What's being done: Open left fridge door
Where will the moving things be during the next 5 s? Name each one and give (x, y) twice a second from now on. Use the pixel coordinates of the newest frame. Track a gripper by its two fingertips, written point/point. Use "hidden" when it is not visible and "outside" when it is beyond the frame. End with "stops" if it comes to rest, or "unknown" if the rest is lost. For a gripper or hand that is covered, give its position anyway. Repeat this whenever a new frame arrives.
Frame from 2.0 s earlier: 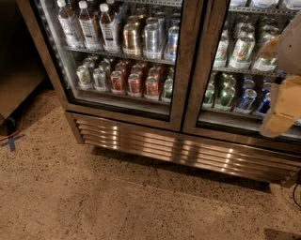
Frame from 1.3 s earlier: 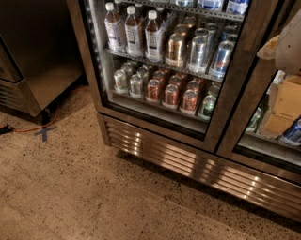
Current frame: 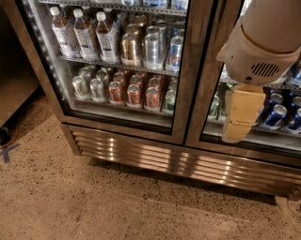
robot gripper: (218, 58)/(228, 140) (213, 62)/(223, 140) (207, 73)/(216, 146) (200, 81)/(211, 150) (199, 82)/(212, 149) (206, 84)/(228, 149) (207, 86)/(231, 150) (206, 86)/(232, 150) (210, 84)/(241, 146) (212, 79)/(248, 140) (209, 70)/(243, 130)

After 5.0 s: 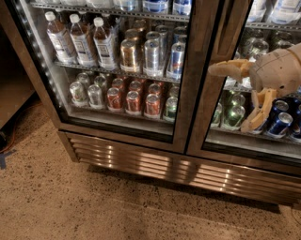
robot gripper: (209, 70)/(243, 130) (213, 67)/(241, 127) (218, 64)/(238, 124) (224, 60)/(236, 120) (226, 54)/(238, 116) (235, 39)/(246, 106) (224, 34)/(237, 105) (210, 36)/(224, 108) (207, 36)/(223, 108) (206, 38)/(224, 107) (204, 39)/(224, 106)

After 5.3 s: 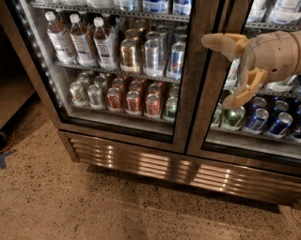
steel-framed glass fridge door: (114, 67) (114, 67) (114, 67) (114, 67) (126, 69) (137, 70) (137, 70) (137, 70) (137, 68) stops
robot gripper: (203, 40)/(224, 105) (202, 40)/(225, 100) (204, 40)/(223, 98) (208, 37)/(218, 95) (209, 36)/(216, 94) (214, 37)/(221, 93) (228, 41)/(235, 92) (230, 42)/(236, 92) (234, 34)/(236, 86) (237, 25)/(235, 79) (237, 18)/(230, 64)

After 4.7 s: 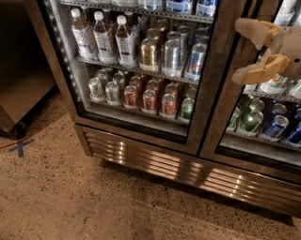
steel-framed glass fridge door: (136, 67) (136, 67) (157, 67) (156, 68) (156, 68) (156, 68) (156, 67) (148, 67) (141, 69) (136, 71) (132, 72)
robot gripper: (236, 25)/(234, 79) (238, 14)/(228, 56) (244, 9)/(230, 49) (242, 9)/(230, 49) (239, 11)/(231, 43) (236, 14)/(232, 34) (233, 17)/(234, 25) (233, 23)/(233, 30) stops

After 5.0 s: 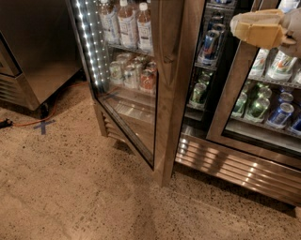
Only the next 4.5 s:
steel-framed glass fridge door: (132, 72) (129, 74) (127, 75) (126, 76) (124, 76) (123, 77) (120, 78) (103, 80) (60, 82) (45, 89)
robot gripper: (232, 22)/(232, 29) (244, 12)/(236, 47) (248, 8)/(238, 53) (242, 6)/(233, 46) (238, 11)/(229, 44) (233, 19)/(226, 44) (230, 25)/(222, 47) (224, 35)/(216, 55) (214, 57)/(206, 72) (215, 56)/(204, 76)

